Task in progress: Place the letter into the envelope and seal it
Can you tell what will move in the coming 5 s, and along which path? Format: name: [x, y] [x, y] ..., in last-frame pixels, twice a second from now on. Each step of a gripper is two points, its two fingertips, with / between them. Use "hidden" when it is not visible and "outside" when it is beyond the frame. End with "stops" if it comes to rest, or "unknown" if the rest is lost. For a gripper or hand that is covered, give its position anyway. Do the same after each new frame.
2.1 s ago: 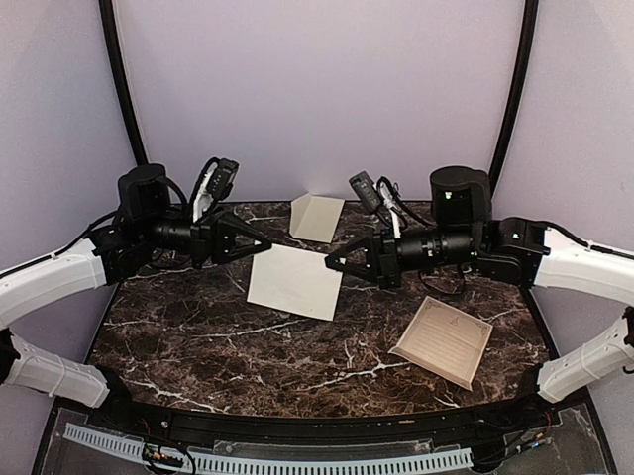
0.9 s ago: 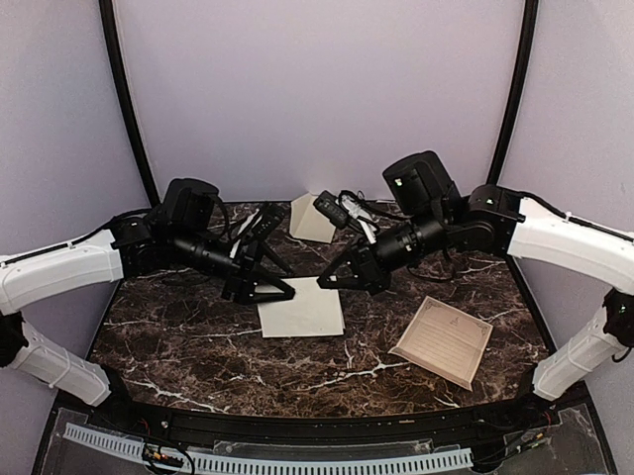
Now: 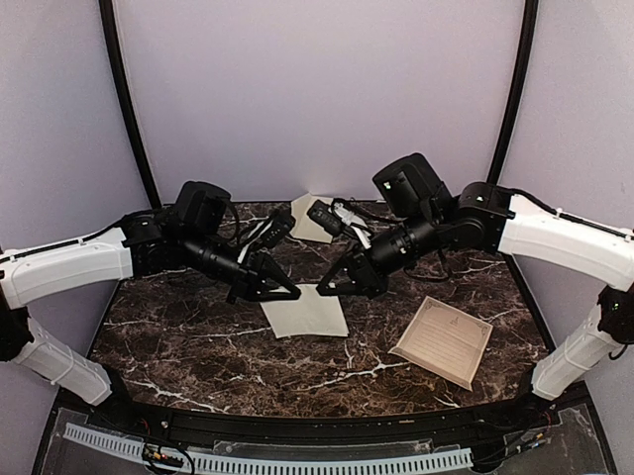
white folded letter: [303, 310] [302, 299] [294, 257] [293, 237] [292, 217] [306, 206] [347, 211] [370, 211] [375, 211] stops
robot's left gripper: [298, 293]/[298, 294] [296, 288]/[296, 288] [276, 245]/[276, 246] [257, 198]/[257, 198] [263, 198]/[263, 199] [269, 205]/[276, 207] [250, 216]/[279, 211] [268, 218]/[289, 211] [283, 225]/[298, 220] [288, 232]/[296, 229] [292, 231]/[295, 229]
robot's right gripper: [318, 291]/[319, 290] [319, 283]/[329, 265] [335, 266]/[351, 248] [305, 241]/[314, 231] [295, 212]/[296, 209] [315, 197]/[315, 197] [359, 208]/[359, 208] [377, 209]/[377, 209] [379, 210]/[379, 210] stops

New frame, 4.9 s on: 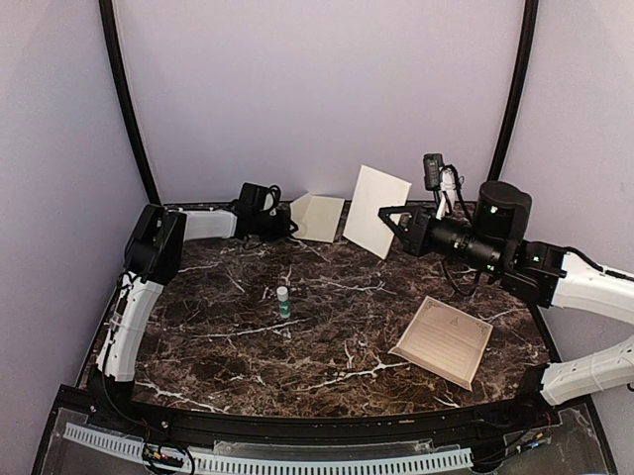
white folded letter: [377, 212] [379, 212] [389, 211] [411, 212] [427, 215] [395, 236] [380, 268] [365, 299] [369, 307] [377, 303] [385, 296]
cream envelope: [316, 218] [318, 217] [315, 208] [323, 229] [336, 275] [328, 344] [331, 357] [335, 370] [337, 376] stops
robot's left gripper: [291, 230]/[296, 229] [293, 229]/[294, 229] [296, 218]/[296, 218] [296, 185]/[296, 185] [288, 277]/[288, 278] [281, 341]/[281, 341] [283, 346]/[283, 346] [292, 340]/[292, 341] [296, 321]/[302, 336] [288, 341]/[303, 352] [320, 325]/[339, 334]
robot's right gripper: [381, 210]/[382, 210] [384, 210]/[384, 210] [393, 211]/[393, 211] [409, 208]/[409, 208] [431, 213]/[431, 213] [393, 240]/[393, 240] [363, 310]/[363, 310] [362, 315]/[362, 315] [372, 309]/[372, 309] [382, 304]/[382, 304] [392, 294]/[392, 294]

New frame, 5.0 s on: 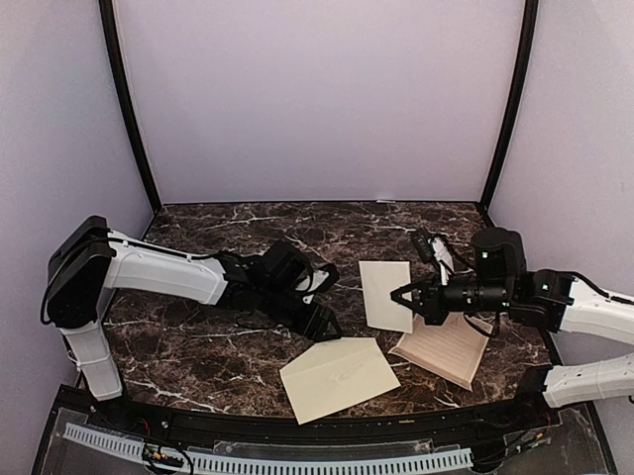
white folded letter: [386, 296] [389, 295] [389, 295] [384, 291] [380, 283] [371, 282] [358, 289] [352, 292] [311, 302] [284, 344] [278, 353]
cream envelope: [338, 377] [338, 377] [337, 377] [322, 363] [313, 356] stops
robot's left gripper: [321, 326]/[340, 335] [328, 337]/[340, 342] [329, 342]/[329, 342] [294, 332]/[294, 332] [278, 329]/[289, 322] [276, 294]/[293, 289] [326, 294]/[329, 299] [329, 292]/[329, 292] [294, 304]/[295, 304] [269, 339]/[269, 339] [260, 347]/[261, 347]
robot's right gripper: [393, 294]/[393, 294] [395, 293]/[395, 293] [395, 293]/[395, 293] [390, 289]/[390, 289] [383, 284]/[383, 284] [378, 282]/[378, 282] [365, 294]/[365, 294] [359, 290]/[359, 290] [365, 299]/[369, 297] [358, 336]/[366, 336] [346, 351]/[356, 351]

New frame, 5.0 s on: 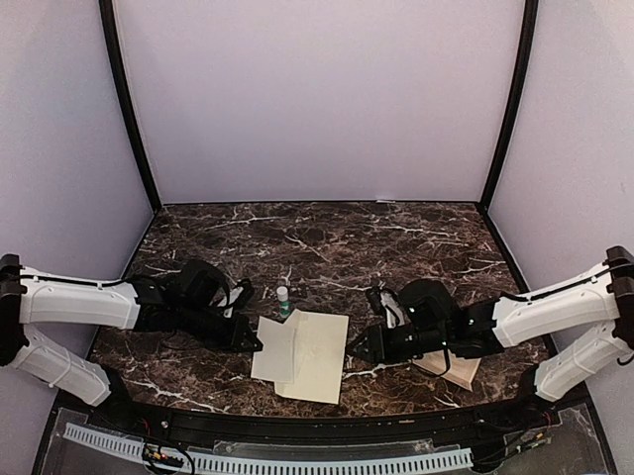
white folded letter: [278, 352] [278, 357] [281, 358] [282, 359] [284, 359] [285, 360] [279, 358] [281, 365] stops
robot's left gripper: [260, 347]/[261, 347] [261, 353]/[261, 353] [264, 354]/[265, 354] [264, 356]/[265, 356] [266, 356]/[266, 356] [268, 358]/[268, 358] [259, 357]/[259, 357] [261, 364]/[262, 364] stops
robot's right gripper: [346, 350]/[356, 350] [342, 357]/[353, 358] [338, 360]/[349, 360] [337, 362]/[348, 363] [335, 363]/[347, 365] [331, 363]/[343, 364] [330, 363]/[341, 365] [329, 364]/[341, 365] [333, 344]/[345, 344] [301, 350]/[307, 350] [286, 346]/[291, 345]

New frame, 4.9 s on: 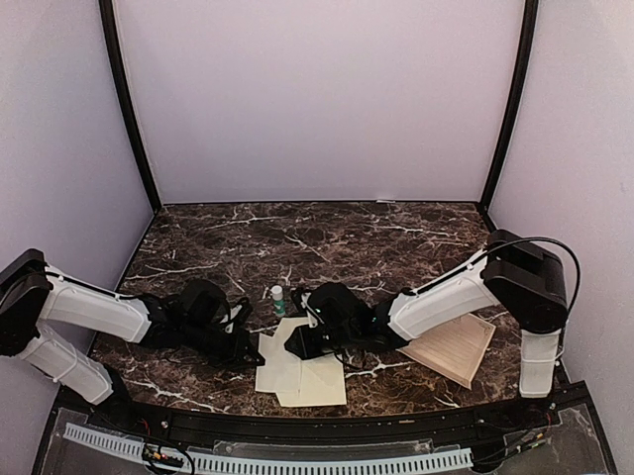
white folded letter: [282, 364] [282, 364] [282, 364] [282, 364] [282, 364] [282, 364] [284, 363] [287, 361] [290, 359] [296, 359] [306, 360]
robot's left gripper: [263, 362]/[263, 362] [263, 362]/[263, 362] [263, 362]/[263, 362] [263, 362]/[263, 362] [262, 363]/[263, 363] [263, 363]/[263, 363] [265, 361]/[265, 361] [268, 361]/[269, 361] [273, 357]/[273, 357] [273, 361]/[274, 361] [288, 364]/[288, 364]
robot's right gripper: [286, 346]/[292, 345] [290, 340]/[295, 339] [292, 337]/[298, 336] [289, 337]/[297, 335] [318, 319]/[332, 318] [341, 357]/[353, 357] [333, 357]/[345, 357] [329, 360]/[339, 360] [328, 362]/[336, 362] [328, 365]/[335, 366] [328, 366]/[335, 367]

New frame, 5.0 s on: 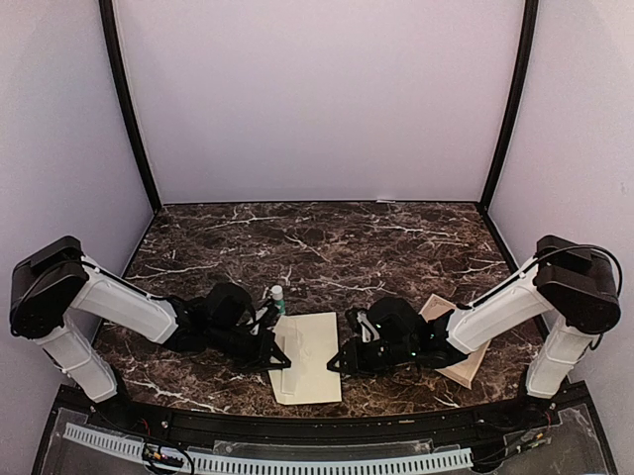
robot's left gripper: [289, 364]/[289, 364] [278, 359]/[292, 356] [268, 357]/[287, 355] [270, 359]/[289, 358] [281, 359]/[300, 359] [288, 360]/[306, 361] [285, 355]/[306, 357] [260, 283]/[284, 284] [179, 232]/[201, 226] [164, 232]/[189, 229] [166, 233]/[190, 230]
robot's right gripper: [328, 366]/[335, 367] [328, 366]/[335, 367] [328, 365]/[335, 366] [326, 364]/[333, 366] [323, 364]/[330, 365] [322, 364]/[329, 365] [320, 362]/[330, 364] [338, 324]/[360, 324] [397, 319]/[425, 312] [409, 364]/[437, 352] [413, 374]/[436, 362]

